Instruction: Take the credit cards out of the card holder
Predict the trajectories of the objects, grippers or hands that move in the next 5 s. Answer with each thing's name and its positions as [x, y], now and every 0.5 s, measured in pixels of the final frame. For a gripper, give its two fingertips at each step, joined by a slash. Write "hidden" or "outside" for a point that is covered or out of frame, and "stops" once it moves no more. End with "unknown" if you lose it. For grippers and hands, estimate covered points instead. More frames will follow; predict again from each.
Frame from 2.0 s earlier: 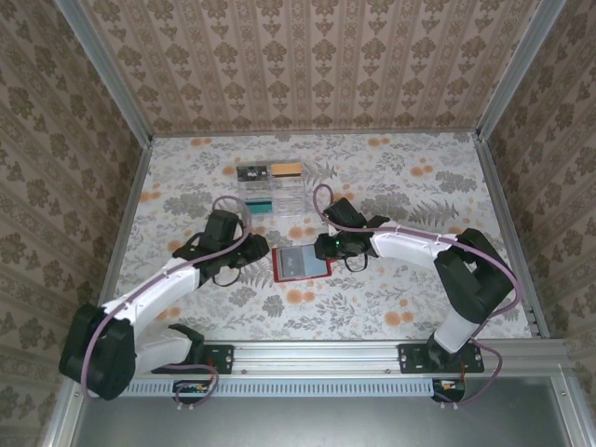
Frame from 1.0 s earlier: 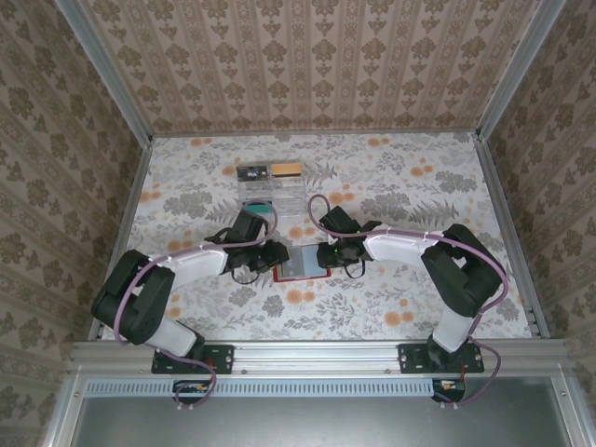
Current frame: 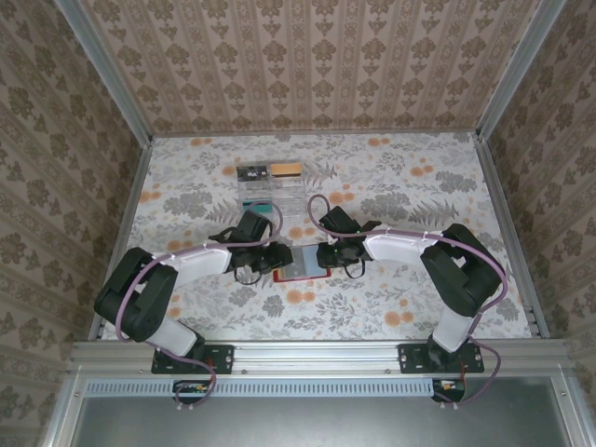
robot's left gripper: [282, 264]/[290, 261] [285, 263]/[294, 259] [279, 261]/[288, 258] [281, 265]/[291, 261] [286, 263]/[300, 258] [289, 259]/[303, 255] [278, 263]/[292, 259] stops

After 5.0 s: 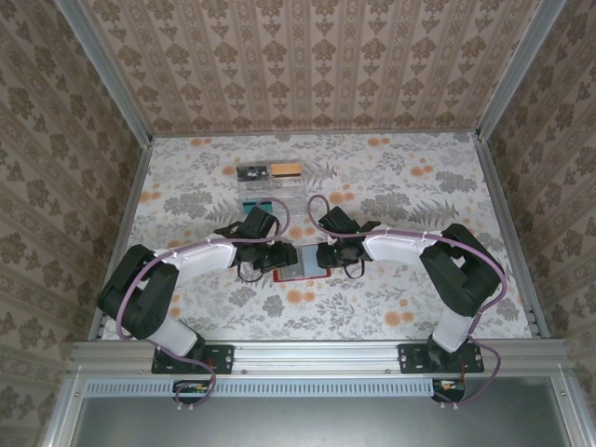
robot's left gripper: [281, 265]/[294, 261] [285, 265]/[298, 260] [290, 263]/[307, 258] [299, 257]/[315, 253] [294, 255]/[305, 252] [284, 265]/[284, 265] [284, 267]/[284, 267] [284, 267]/[285, 267] [284, 267]/[284, 267] [285, 258]/[285, 258] [290, 262]/[290, 262]
robot's right gripper: [321, 262]/[328, 261] [321, 262]/[328, 261] [321, 262]/[328, 261] [323, 260]/[331, 260] [331, 256]/[340, 255] [310, 258]/[315, 258] [307, 262]/[312, 262] [309, 261]/[309, 261] [317, 260]/[318, 260] [314, 260]/[319, 260] [310, 260]/[314, 261]

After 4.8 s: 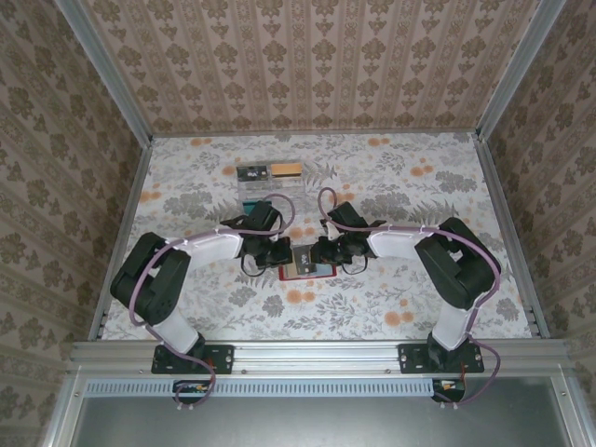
black VIP card: [304, 260] [302, 261] [308, 261] [313, 255] [318, 248] [323, 242] [316, 231] [308, 220] [305, 220] [284, 211] hidden
robot's left gripper: [289, 261]/[289, 261] [289, 262]/[289, 262] [289, 262]/[289, 262] [289, 262]/[289, 262] [289, 262]/[289, 262] [284, 239]/[295, 233] [293, 227]/[300, 220] [297, 223]/[301, 219] [299, 220]/[299, 219] [276, 208]/[276, 208] [250, 197]/[250, 197]
robot's right gripper: [311, 260]/[317, 261] [311, 260]/[311, 260] [317, 261]/[319, 262] [314, 261]/[314, 261] [326, 256]/[326, 256] [329, 242]/[330, 242] [319, 223]/[319, 224] [315, 220]/[315, 220] [315, 218]/[318, 221] [314, 218]/[333, 227] [326, 213]/[348, 220]

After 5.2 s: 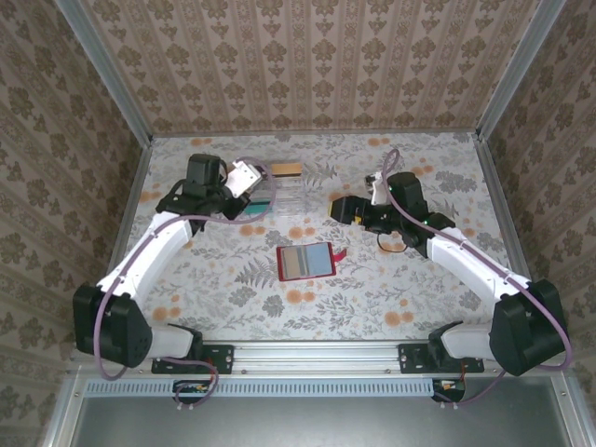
robot's left gripper: [245, 192]/[245, 193] [246, 187]/[246, 187] [245, 169]/[245, 169] [248, 175]/[248, 175] [250, 175]/[250, 180] [247, 164]/[249, 174] [246, 158]/[248, 170] [244, 142]/[253, 168] [207, 133]/[239, 153] [204, 194]/[230, 194] [261, 252]/[273, 248]
robot's right gripper: [330, 210]/[351, 217] [333, 209]/[354, 217] [333, 209]/[354, 217] [331, 208]/[353, 216] [331, 207]/[352, 216] [331, 206]/[353, 216] [331, 206]/[353, 216] [330, 207]/[352, 217] [316, 223]/[340, 228] [311, 244]/[334, 245] [324, 259]/[332, 259]

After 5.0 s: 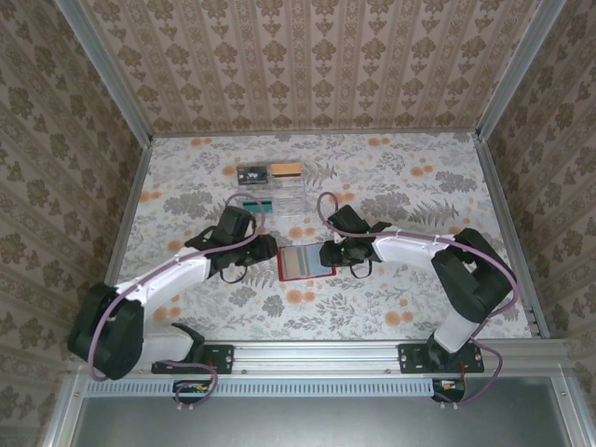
robot's left gripper: [262, 252]/[274, 248] [282, 257]/[291, 253] [284, 260]/[293, 256] [288, 260]/[300, 255] [295, 257]/[312, 251] [307, 253]/[320, 249] [314, 247]/[326, 243] [295, 248]/[295, 248] [286, 263]/[286, 263] stops
robot's right gripper: [324, 260]/[332, 259] [325, 263]/[332, 262] [325, 263]/[332, 262] [325, 263]/[332, 262] [324, 263]/[332, 262] [328, 261]/[338, 260] [331, 254]/[342, 254] [320, 253]/[327, 254] [308, 259]/[313, 260] stops

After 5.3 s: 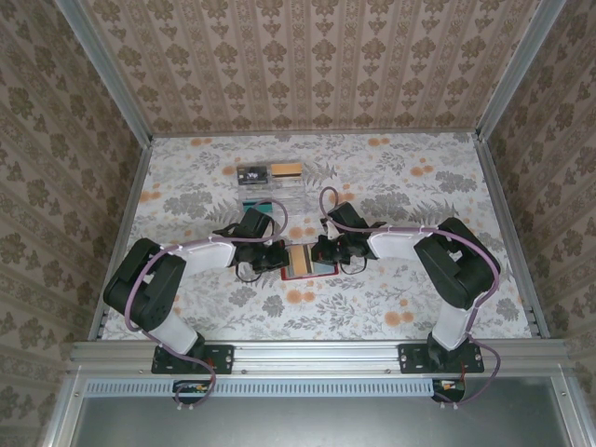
gold card with black stripe: [302, 260] [300, 261] [305, 261] [323, 254] hidden hidden hidden hidden hidden hidden hidden
robot's left gripper: [287, 264]/[287, 264] [287, 264]/[288, 264] [287, 263]/[287, 263] [287, 263]/[287, 263] [264, 239]/[288, 230] [219, 235]/[243, 222] [209, 254]/[234, 240] [205, 261]/[230, 246] stops
robot's right gripper: [312, 259]/[312, 259] [308, 260]/[310, 260] [315, 260]/[315, 260] [329, 253]/[330, 254] [329, 220]/[330, 220] [300, 194]/[300, 194] [282, 173]/[282, 172] [291, 174]/[291, 173] [291, 171]/[291, 171] [290, 174]/[290, 167] [290, 169]/[292, 154]

